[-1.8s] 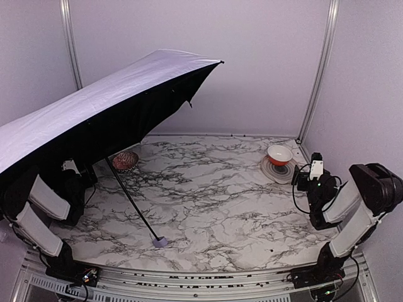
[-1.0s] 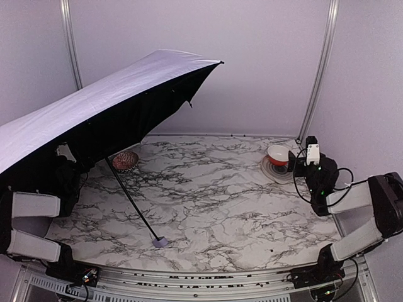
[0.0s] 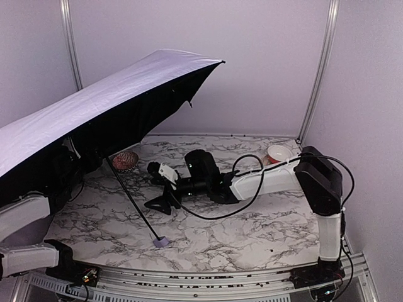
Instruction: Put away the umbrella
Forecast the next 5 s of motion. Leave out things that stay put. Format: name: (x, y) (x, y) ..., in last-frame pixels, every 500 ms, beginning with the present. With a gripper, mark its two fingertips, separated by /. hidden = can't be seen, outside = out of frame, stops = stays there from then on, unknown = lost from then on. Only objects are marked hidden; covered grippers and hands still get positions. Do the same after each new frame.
lavender umbrella: (98, 120) (94, 118) (105, 105) (146, 73) (170, 60) (171, 66) (176, 70) (189, 80) (205, 94) (201, 144) (206, 125)
robot's left gripper: (87, 154)/(100, 147) (88, 157)/(102, 150) (92, 154)/(108, 149) (127, 136)/(145, 137) (178, 118)/(194, 118) (194, 120)/(198, 120) (195, 120)/(196, 120) (209, 143)/(210, 143) (219, 155)/(219, 156) (216, 155)/(218, 156) (210, 162)/(216, 166)
robot's right gripper: (146, 205)/(152, 183) (136, 217)/(139, 207) (138, 199)/(138, 198) (174, 145)/(175, 145) (193, 146)/(194, 146) (195, 148)/(196, 148) (191, 150)/(214, 141) (210, 132)/(227, 112) (206, 127)/(211, 113) (202, 116)/(202, 115) (209, 105)/(210, 105)

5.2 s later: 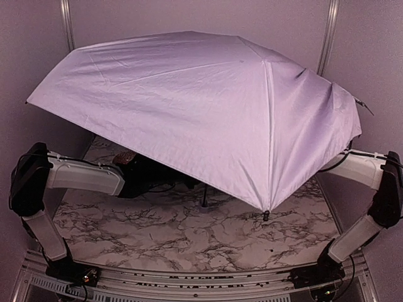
lavender umbrella: (208, 110) (192, 73) (186, 63) (189, 64) (191, 63) (193, 62) (196, 63) (198, 64) (196, 65) (195, 71) (194, 78)
robot's left gripper: (215, 168)/(215, 169) (217, 168)/(217, 168) (209, 161)/(210, 161) (210, 161)/(210, 161) (213, 164)/(213, 164) (215, 165)/(216, 165) (216, 166)/(217, 166) (215, 166)/(216, 166) (214, 162)/(215, 162) (206, 163)/(207, 163) (203, 160)/(204, 160)
robot's right gripper: (210, 105)/(211, 104) (219, 90)/(224, 91) (215, 76)/(217, 80) (214, 70)/(213, 76) (206, 58)/(202, 63) (203, 57)/(200, 61) (205, 56)/(202, 60) (206, 56)/(203, 60) (204, 59)/(203, 60) (206, 72)/(210, 76) (199, 66)/(212, 66)

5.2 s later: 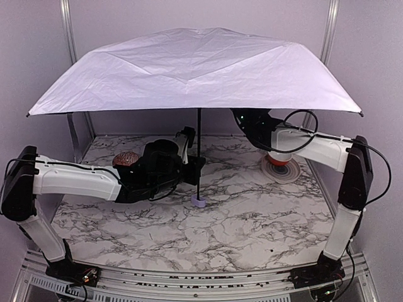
lavender umbrella: (194, 81) (199, 102) (204, 124) (202, 131) (201, 136) (202, 141) (202, 148) (203, 158) (208, 152) (204, 141) (204, 140)
robot's left gripper: (203, 160)/(204, 161) (203, 161)/(204, 161) (197, 166)/(197, 166) (194, 166)/(195, 166) (190, 169)/(191, 170) (193, 173)/(194, 174) (197, 176)/(198, 176) (190, 142)/(199, 146) (187, 141)/(202, 148) (192, 154)/(205, 162) (198, 162)/(198, 163)
robot's right gripper: (197, 64)/(210, 63) (196, 66)/(200, 65) (200, 80)/(203, 79) (193, 96)/(197, 94) (194, 106)/(197, 104) (196, 112)/(199, 110) (188, 117)/(192, 115) (187, 121)/(191, 119) (187, 110)/(190, 107) (191, 83)/(195, 82) (191, 84)/(194, 82)

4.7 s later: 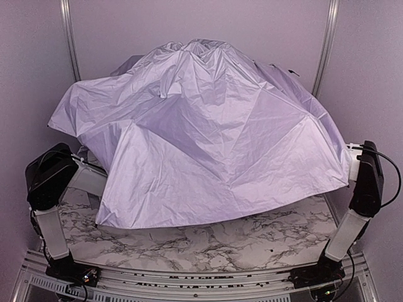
lavender umbrella: (203, 138) (204, 141) (204, 147) (202, 151) (197, 150) (197, 146) (201, 138) (209, 140) (217, 186) (225, 176) (252, 117)
robot's left gripper: (194, 159)/(201, 163) (195, 163)/(195, 163) (189, 169)/(190, 169) (189, 168)/(190, 168) (185, 169)/(185, 169) (188, 164)/(188, 164) (192, 170)/(192, 170) (199, 130)/(202, 131) (187, 190)/(204, 208) (198, 171)/(215, 194) (199, 180)/(214, 205)
robot's right gripper: (191, 83)/(194, 81) (192, 90)/(195, 88) (192, 117)/(195, 116) (189, 121)/(191, 120) (184, 124)/(187, 122) (183, 123)/(186, 121) (186, 127)/(189, 125) (189, 85)/(193, 83) (202, 168)/(205, 165) (209, 149)/(211, 147) (241, 86)/(244, 84)

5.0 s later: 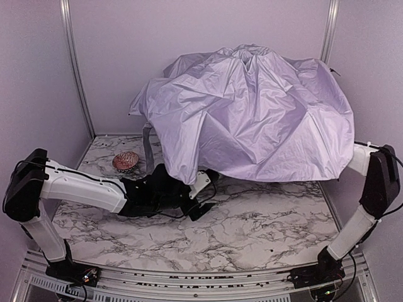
lavender umbrella: (252, 116) (287, 96) (291, 102) (288, 111) (286, 114) (286, 114) (285, 119) (282, 131) (280, 134) (277, 135) (270, 138)
robot's left gripper: (199, 180)/(214, 205) (180, 199)/(194, 223) (161, 176)/(176, 191) (179, 169)/(193, 188) (191, 180)/(202, 197) (206, 187)/(211, 196) (192, 186)/(192, 186) (204, 170)/(204, 171) (182, 150)/(191, 177) (204, 95)/(221, 110) (211, 99)/(225, 111)
robot's right gripper: (241, 86)/(244, 84) (282, 76)/(285, 74) (275, 79)/(278, 77) (268, 79)/(269, 76) (265, 82)/(267, 79) (265, 83)/(266, 80) (269, 77)/(271, 73) (257, 97)/(258, 93) (254, 102)/(255, 98) (247, 105)/(247, 101) (241, 108)/(241, 103)

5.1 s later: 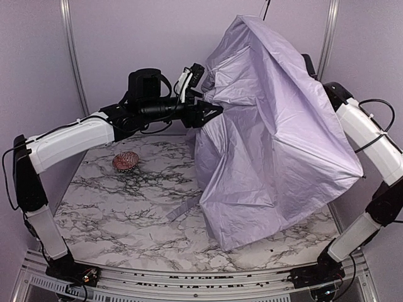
lavender umbrella: (268, 140) (247, 147) (240, 167) (224, 163) (211, 162) (209, 174) (209, 179) (210, 181) (216, 184) (212, 189) (211, 175)
robot's left gripper: (213, 102)/(222, 111) (213, 115)/(214, 117) (209, 138)/(211, 140) (188, 137)/(190, 140) (184, 137)/(187, 140) (186, 149)/(188, 152) (187, 154)/(189, 158) (188, 156)/(190, 160) (206, 150)/(208, 153) (199, 153)/(201, 156) (187, 142)/(189, 145)
robot's right gripper: (241, 109)/(242, 105) (239, 122)/(239, 116) (231, 148)/(235, 118) (251, 124)/(260, 102) (269, 101)/(282, 84) (264, 76)/(269, 52) (261, 103)/(262, 86) (261, 110)/(261, 105) (229, 141)/(228, 136) (225, 151)/(223, 139) (258, 133)/(263, 109)

